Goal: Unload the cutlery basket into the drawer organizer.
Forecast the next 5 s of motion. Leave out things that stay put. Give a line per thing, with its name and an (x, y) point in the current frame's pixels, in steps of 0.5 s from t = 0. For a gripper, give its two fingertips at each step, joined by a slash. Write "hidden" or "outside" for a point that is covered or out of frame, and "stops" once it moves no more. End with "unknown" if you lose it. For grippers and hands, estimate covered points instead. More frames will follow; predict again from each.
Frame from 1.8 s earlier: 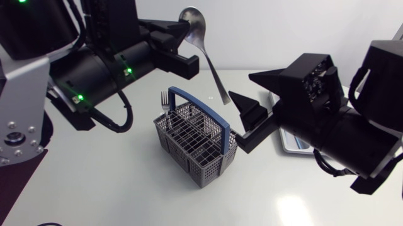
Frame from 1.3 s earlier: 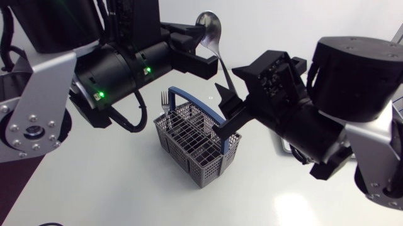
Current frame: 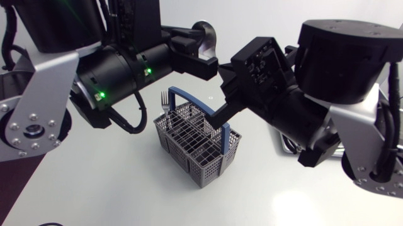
metal spoon: (217, 62) (247, 70) (278, 77) (309, 85) (307, 91) (302, 105) (302, 105) hidden hidden hidden hidden
metal fork: (168, 118) (168, 118) (168, 118) (168, 118) (168, 118) (168, 118) (168, 118) (168, 118) (168, 118) (165, 116) (161, 112)
robot's left gripper: (202, 39)/(213, 42) (143, 0)/(171, 4) (144, 58)/(160, 69) (156, 81)/(166, 97) (162, 88)/(169, 106) (163, 90)/(170, 109) (160, 97)/(165, 116) (161, 93)/(165, 107) (167, 99)/(169, 106) (163, 100)/(164, 103) (155, 93)/(157, 95)
robot's right gripper: (218, 70)/(220, 69) (259, 70)/(260, 70) (303, 79)/(304, 78) (307, 85)/(308, 85) (305, 90)/(306, 90) (300, 99)/(307, 100) (302, 85)/(319, 84) (249, 104)/(267, 94) (215, 133)/(232, 116) (205, 136)/(221, 117) (196, 136)/(211, 117)

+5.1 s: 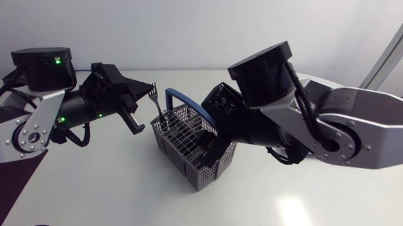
metal fork: (160, 111) (159, 113) (158, 111) (157, 107) (156, 117) (147, 121) (152, 117) (161, 117) (167, 116) (166, 114) (166, 113)
gray cutlery basket with blue handle: (194, 142) (194, 145) (194, 146) (194, 145) (191, 155) (183, 159) (192, 153) (198, 152) stops
robot's left gripper: (154, 92)/(155, 94) (152, 97)/(154, 99) (156, 98)/(159, 100) (147, 87)/(150, 89) (149, 98)/(153, 101) (145, 100)/(148, 103) (148, 100)/(152, 103) (160, 99)/(163, 101) (165, 97)/(168, 99) (163, 94)/(166, 96) (163, 94)/(166, 96)
robot's right gripper: (194, 136)/(209, 117) (188, 136)/(202, 116) (185, 139)/(199, 119) (181, 138)/(195, 119) (169, 131)/(182, 113) (173, 126)/(176, 122) (188, 116)/(191, 111) (181, 134)/(196, 108) (181, 144)/(195, 115) (185, 155)/(187, 151) (175, 144)/(176, 143)

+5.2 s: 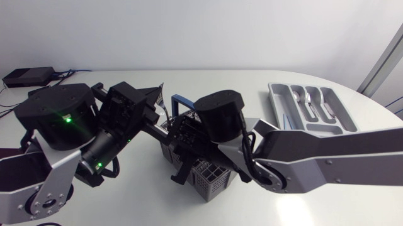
metal fork: (166, 112) (170, 111) (173, 128) (174, 133) (175, 136) (182, 143) (191, 146) stops
gray cutlery basket with blue handle: (201, 151) (208, 149) (209, 149) (210, 149) (211, 149) (208, 141) (203, 133) stops
robot's left gripper: (162, 93)/(166, 96) (163, 92)/(170, 97) (143, 62)/(169, 82) (146, 89)/(159, 101) (168, 118)/(174, 131) (163, 123)/(169, 137) (167, 142)/(172, 159) (148, 114)/(155, 139) (176, 142)/(178, 170) (180, 148)/(182, 170) (182, 144)/(184, 169)
robot's right gripper: (172, 139)/(173, 137) (182, 138)/(182, 136) (195, 134)/(208, 113) (259, 126)/(279, 106) (256, 160)/(270, 142) (242, 140)/(255, 127) (235, 109)/(249, 98) (260, 108)/(281, 89) (225, 130)/(227, 127) (212, 134)/(213, 133) (213, 124)/(214, 123)

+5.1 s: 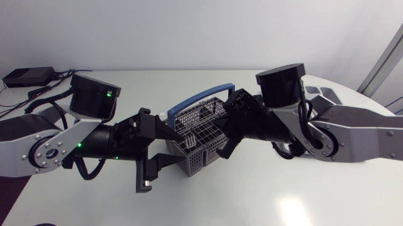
metal fork: (191, 148) (191, 148) (193, 146) (193, 144) (191, 138) (189, 135) (191, 137) (190, 136) (188, 135) (186, 134) (184, 130)
robot's left gripper: (183, 144)/(185, 170) (190, 143)/(193, 163) (194, 150)/(195, 153) (194, 148)/(194, 151) (190, 133)/(190, 136) (190, 133)/(190, 135) (192, 135)/(192, 138) (191, 133)/(191, 136) (187, 131)/(187, 133) (185, 130)/(185, 132) (181, 127)/(181, 130)
robot's right gripper: (213, 124)/(214, 123) (213, 124)/(214, 123) (212, 125)/(213, 124) (211, 126)/(212, 124) (205, 130)/(206, 129) (200, 136)/(201, 135) (195, 145)/(195, 143) (192, 145)/(193, 144) (191, 146)/(192, 144) stops

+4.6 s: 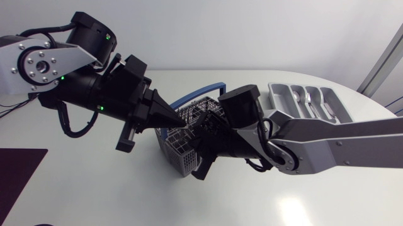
metal fork: (186, 134) (184, 130) (178, 101) (178, 89) (184, 96) (189, 100) (189, 100) (187, 98) (192, 97) (202, 95) (212, 94)
robot's left gripper: (185, 129)/(184, 132) (181, 126)/(181, 129) (175, 105)/(175, 108) (178, 81)/(178, 83) (179, 84)/(179, 85) (185, 87)/(185, 88) (186, 87)/(186, 88) (182, 86)/(182, 87) (182, 87)/(182, 88) (183, 87)/(183, 88) (163, 46)/(165, 47)
robot's right gripper: (189, 146)/(190, 145) (189, 146)/(190, 145) (190, 151)/(196, 142) (186, 140)/(203, 112) (183, 128)/(198, 102) (182, 118)/(186, 110) (186, 118)/(187, 116) (189, 118)/(201, 98) (184, 115)/(194, 100) (186, 111)/(187, 110) (215, 101)/(215, 101)

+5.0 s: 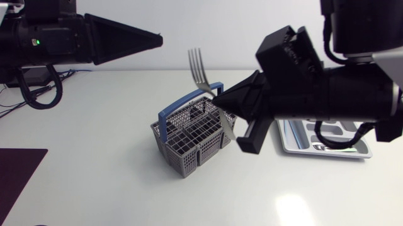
metal fork: (212, 94) (285, 83) (313, 80) (326, 88) (328, 98) (324, 105) (315, 107) stops
robot's left gripper: (163, 46)/(165, 47) (155, 56)/(176, 68) (155, 73)/(177, 90) (151, 78)/(172, 95) (150, 80)/(171, 98) (150, 81)/(171, 99) (150, 81)/(171, 99) (148, 83)/(170, 101) (134, 102)/(155, 125) (137, 124)/(154, 143) (144, 127)/(160, 145)
robot's right gripper: (215, 101)/(215, 101) (288, 84)/(288, 84) (315, 76)/(315, 76) (327, 89)/(327, 89) (324, 97)/(324, 97) (324, 103)/(324, 103) (320, 106)/(322, 106) (320, 97)/(331, 96) (280, 82)/(294, 79) (241, 99)/(253, 95) (231, 120)/(242, 117)

